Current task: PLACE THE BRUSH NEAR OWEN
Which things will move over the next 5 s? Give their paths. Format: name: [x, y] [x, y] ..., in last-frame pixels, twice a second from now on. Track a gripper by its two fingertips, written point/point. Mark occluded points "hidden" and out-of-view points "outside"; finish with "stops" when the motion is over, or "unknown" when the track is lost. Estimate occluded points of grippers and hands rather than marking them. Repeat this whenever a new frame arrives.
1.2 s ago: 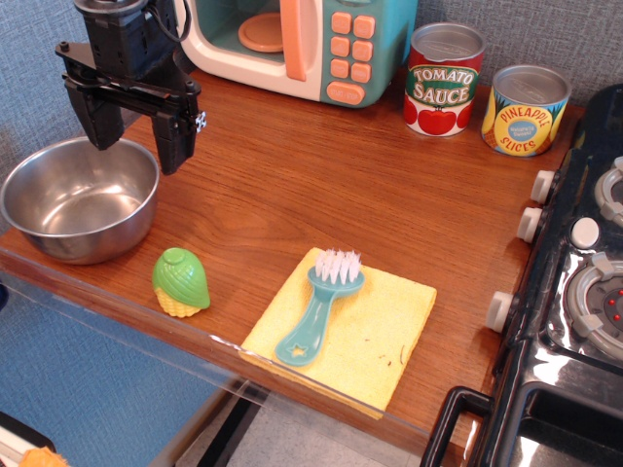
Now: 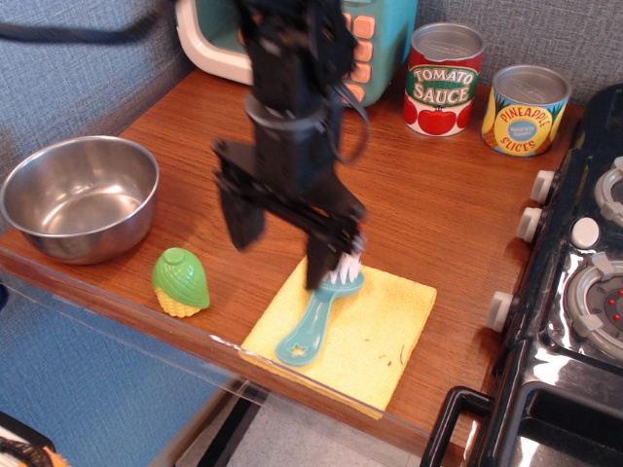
teal brush with white bristles: [320, 306] [320, 306] [320, 306] [317, 305] [314, 304] [315, 302] [311, 297] [308, 294] [303, 292] [301, 288] [256, 208]
black robot gripper: [242, 247]/[313, 288] [267, 293]/[340, 325] [283, 322]/[351, 347] [287, 325]/[338, 344] [287, 324]/[337, 343] [283, 308]/[351, 333] [279, 292]/[350, 317] [277, 284]/[348, 308] [283, 291]/[346, 315] [287, 290]/[342, 312] [243, 211]/[297, 227]

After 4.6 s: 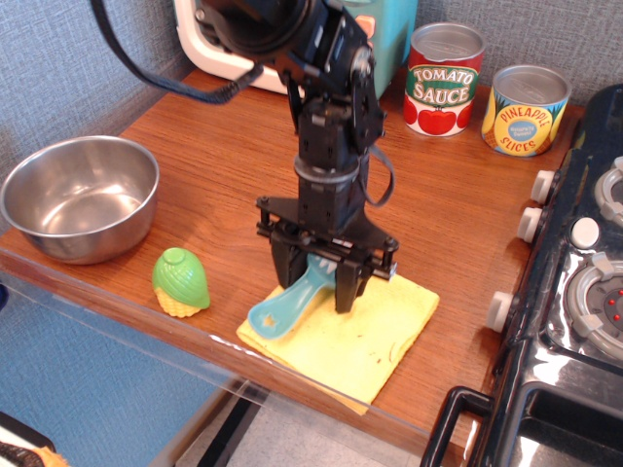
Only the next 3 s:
teal brush with white bristles: [301, 287] [245, 189] [192, 108] [179, 97] [170, 135] stops
black robot gripper: [288, 289]/[343, 311] [232, 192]/[286, 206] [179, 113]/[232, 120] [166, 103]/[215, 111] [153, 129]/[204, 134] [163, 118]/[216, 130] [172, 107]/[227, 125]

